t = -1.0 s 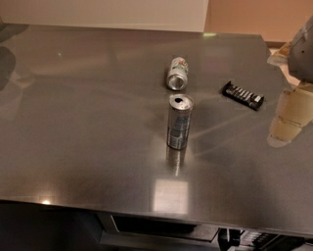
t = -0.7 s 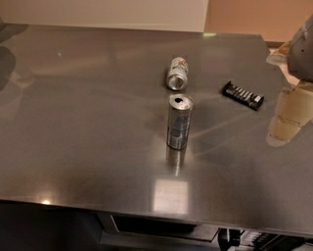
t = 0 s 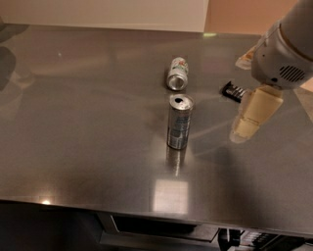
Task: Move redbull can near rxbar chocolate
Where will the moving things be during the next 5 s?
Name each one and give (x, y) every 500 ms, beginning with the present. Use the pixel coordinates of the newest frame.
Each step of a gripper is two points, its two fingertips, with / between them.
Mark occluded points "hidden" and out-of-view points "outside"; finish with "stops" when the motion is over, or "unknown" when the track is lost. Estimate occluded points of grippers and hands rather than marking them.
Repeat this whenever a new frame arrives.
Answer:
slim blue and silver Red Bull can: (179, 122) (179, 122) (179, 122) (179, 121) (179, 121) (187, 116) (208, 105) (228, 95) (237, 89) stops
robot gripper: (237, 139)/(238, 64) (211, 138)/(218, 69) (193, 139)/(201, 75) (187, 132)/(192, 83) (181, 124)/(184, 91) (184, 115)/(186, 93) (204, 101)/(208, 82) (227, 89)/(230, 73) (237, 82)/(240, 68) stops

